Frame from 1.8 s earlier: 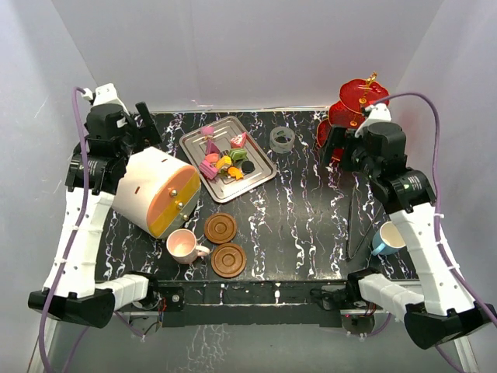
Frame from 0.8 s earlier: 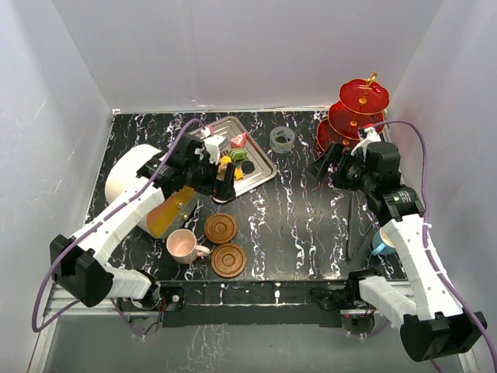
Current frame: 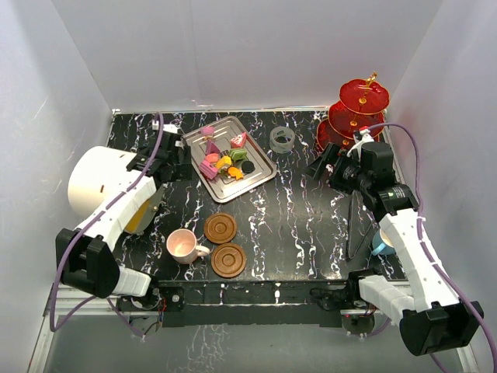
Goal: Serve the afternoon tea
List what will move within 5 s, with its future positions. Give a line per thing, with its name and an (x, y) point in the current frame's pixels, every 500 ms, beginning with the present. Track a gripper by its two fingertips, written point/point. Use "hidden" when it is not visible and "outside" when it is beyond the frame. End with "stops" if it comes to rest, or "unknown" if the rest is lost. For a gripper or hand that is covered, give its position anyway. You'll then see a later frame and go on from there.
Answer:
cream round drawer box: (115, 190) (107, 190) (101, 188) stops
pink mug: (184, 246) (184, 246) (184, 246) (184, 246) (184, 246) (174, 246) (163, 244) (155, 243) stops
silver metal tray: (228, 159) (228, 159) (228, 159) (228, 159) (228, 159) (228, 159) (228, 159) (228, 159) (229, 160) (231, 164) (233, 177)
brown wooden coaster: (221, 228) (221, 228) (221, 228) (221, 228) (221, 228) (221, 228) (221, 228) (221, 228) (221, 228) (219, 230) (214, 237)
pink cupcake: (207, 133) (207, 133) (207, 133) (207, 133) (207, 133) (207, 133) (207, 133) (207, 133) (210, 134) (215, 137) (224, 147)
purple cake wedge: (211, 148) (211, 148) (211, 148) (211, 148) (211, 148) (211, 148) (211, 148) (211, 148) (213, 149) (217, 153) (220, 163)
red and white cake slice: (238, 141) (238, 141) (238, 141) (238, 141) (238, 141) (238, 141) (238, 141) (238, 141) (240, 142) (244, 147) (250, 162)
green striped cake: (238, 155) (238, 155) (238, 155) (238, 155) (238, 155) (238, 155) (238, 155) (238, 155) (239, 156) (242, 161) (243, 177)
black round cookie: (248, 167) (248, 167) (248, 167) (248, 167) (248, 167) (248, 167) (248, 167) (248, 167) (249, 168) (251, 174) (249, 192)
orange fish-shaped pastry: (235, 173) (235, 173) (235, 173) (235, 173) (235, 173) (235, 173) (235, 173) (235, 173) (236, 174) (237, 179) (234, 195)
yellow cake piece: (223, 163) (223, 163) (223, 163) (223, 163) (223, 163) (223, 163) (223, 163) (223, 163) (224, 164) (226, 168) (225, 183)
pink rectangular cake: (208, 169) (208, 169) (208, 169) (208, 169) (208, 169) (208, 169) (208, 169) (208, 169) (209, 170) (211, 173) (209, 184)
coral macaron: (212, 159) (212, 159) (212, 159) (212, 159) (212, 159) (212, 159) (212, 159) (212, 159) (214, 159) (216, 163) (216, 174)
robot's left gripper: (154, 175)/(183, 174) (140, 177)/(169, 171) (132, 177)/(160, 170) (165, 167)/(191, 159) (222, 228)/(247, 228) (193, 243)/(222, 241) (170, 232)/(199, 225) (191, 212)/(219, 206) (181, 212)/(210, 206) (177, 214)/(205, 207) (176, 213)/(205, 207)
robot's right gripper: (303, 169)/(326, 179) (301, 172)/(323, 182) (301, 176)/(325, 184) (295, 180)/(317, 186) (295, 187)/(317, 194) (293, 198)/(316, 205) (285, 185)/(309, 188) (268, 174)/(283, 174) (270, 168)/(281, 168) (278, 179)/(283, 179) (274, 204)/(279, 205)

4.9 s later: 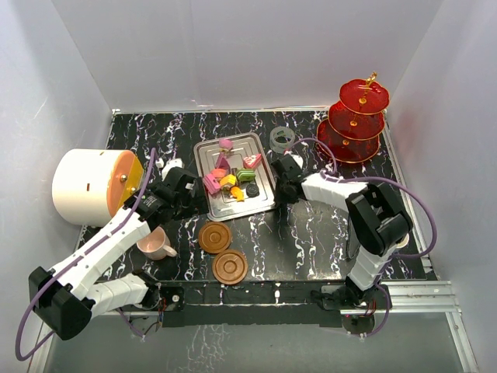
silver metal tray: (235, 176) (222, 182) stops
brown wooden coaster: (215, 237) (211, 239) (211, 239) (208, 240) (195, 240) stops
brown wooden coaster: (230, 267) (230, 267) (230, 267) (230, 263) (229, 245) stops
red three-tier cake stand: (353, 122) (353, 122) (353, 122) (353, 122) (353, 122) (353, 122) (353, 122) (353, 122) (353, 122) (349, 130) (332, 152)
purple cake wedge: (222, 162) (211, 166) stops
red and white cake slice: (252, 161) (242, 169) stops
green striped cake: (245, 176) (232, 182) stops
black round cookie: (252, 190) (235, 198) stops
orange fish-shaped pastry: (237, 194) (220, 200) (218, 200) (217, 200) (217, 200) hidden hidden (217, 200) stops
yellow cake piece: (228, 182) (213, 186) (210, 186) stops
pink rectangular cake: (211, 183) (198, 185) (195, 185) stops
coral macaron: (218, 173) (205, 177) stops
robot's left gripper: (176, 213)/(205, 207) (192, 211)/(219, 208) (219, 244)/(241, 246) (232, 265)/(253, 267) (225, 241)/(250, 242) (219, 223)/(245, 226) (190, 192)/(218, 193) (173, 186)/(202, 192) (167, 188)/(197, 193) (163, 195)/(192, 198) (162, 196)/(192, 199)
robot's right gripper: (277, 201)/(281, 201) (255, 212)/(260, 213) (260, 202)/(271, 203) (288, 174)/(308, 180) (306, 168)/(328, 175) (325, 116)/(351, 124) (358, 67)/(385, 78) (358, 82)/(381, 89) (364, 78)/(375, 82) (367, 89)/(371, 90) (351, 115)/(354, 116)

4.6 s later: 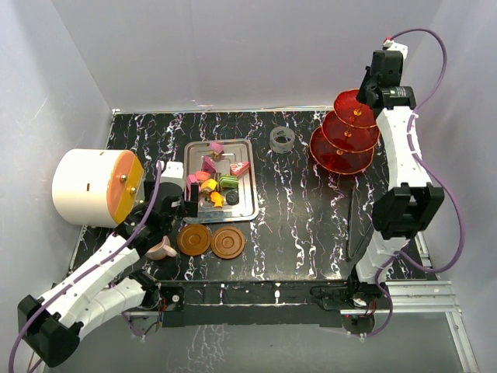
red three-tier cake stand: (347, 133) (326, 157) (292, 162) (295, 158) (299, 157) stops
metal tongs: (360, 222) (360, 222) (360, 222) (360, 222) (360, 222) (360, 222) (360, 222) (360, 222) (354, 221) (343, 221) (338, 222)
robot's right gripper: (365, 95)/(369, 96) (342, 119)/(346, 120) (303, 124)/(306, 124) (311, 119)/(315, 119) (303, 120)/(319, 119) (328, 135)/(358, 142) (335, 198)/(355, 210) (346, 204)/(363, 216) (342, 218)/(353, 224) (331, 223)/(334, 225) (323, 230)/(332, 235)

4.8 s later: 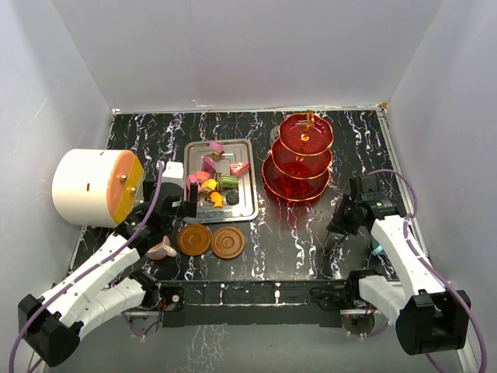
robot's right gripper: (328, 227)/(330, 229) (326, 221)/(337, 228) (318, 225)/(323, 227) (310, 213)/(336, 224) (321, 217)/(345, 236) (318, 229)/(342, 247) (317, 231)/(341, 248) (315, 231)/(340, 248) (315, 230)/(339, 245) (315, 228)/(339, 243) (318, 229)/(337, 242)

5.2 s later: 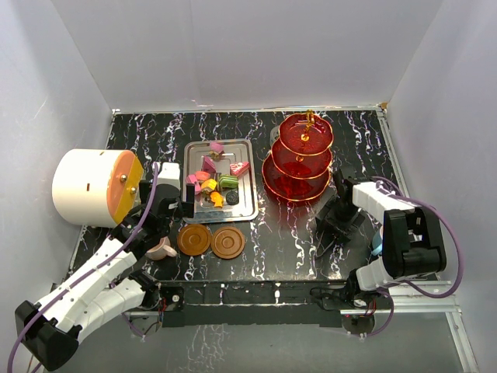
metal tongs: (332, 224) (332, 224) (333, 217) (338, 207) (343, 201) (329, 211) (299, 226) (266, 222) (244, 206) (228, 186) (220, 168)
robot's left gripper: (157, 196)/(187, 199) (157, 196)/(187, 199) (157, 196)/(187, 199) (158, 197)/(188, 199) (159, 197)/(189, 200) (158, 197)/(188, 200) (157, 197)/(187, 199) (149, 196)/(180, 196) (147, 197)/(179, 196) stops
robot's right gripper: (320, 230)/(337, 242) (321, 233)/(337, 243) (323, 231)/(335, 240) (332, 205)/(344, 215) (340, 200)/(353, 210) (325, 220)/(336, 226) (299, 237)/(309, 237) (265, 234)/(272, 232) (243, 216)/(252, 213) (232, 194)/(241, 192) (218, 167)/(227, 163)

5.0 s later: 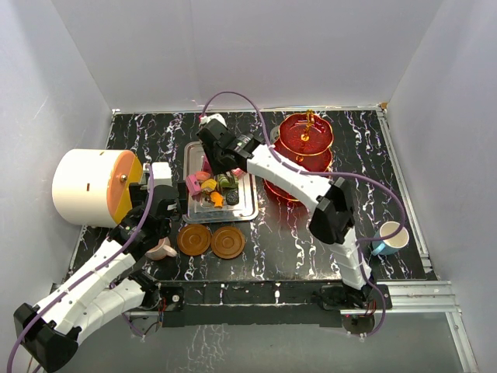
metal tongs: (220, 169) (223, 166) (226, 164) (228, 165) (235, 167) (236, 168) (234, 163) (235, 156) (228, 157) (225, 160) (230, 161)
pink cupcake: hidden hidden hidden (217, 148) (225, 153) (224, 158) (224, 157) (221, 156) (219, 157) (218, 155) (221, 153)
robot's right gripper: (218, 169)/(227, 165) (228, 165)/(237, 160) (228, 168)/(237, 162) (230, 169)/(236, 165) (235, 175)/(241, 174) (234, 177)/(241, 177) (233, 174)/(241, 173) (235, 156)/(244, 155) (228, 163)/(238, 161) (228, 169)/(239, 165) (230, 174)/(239, 171)

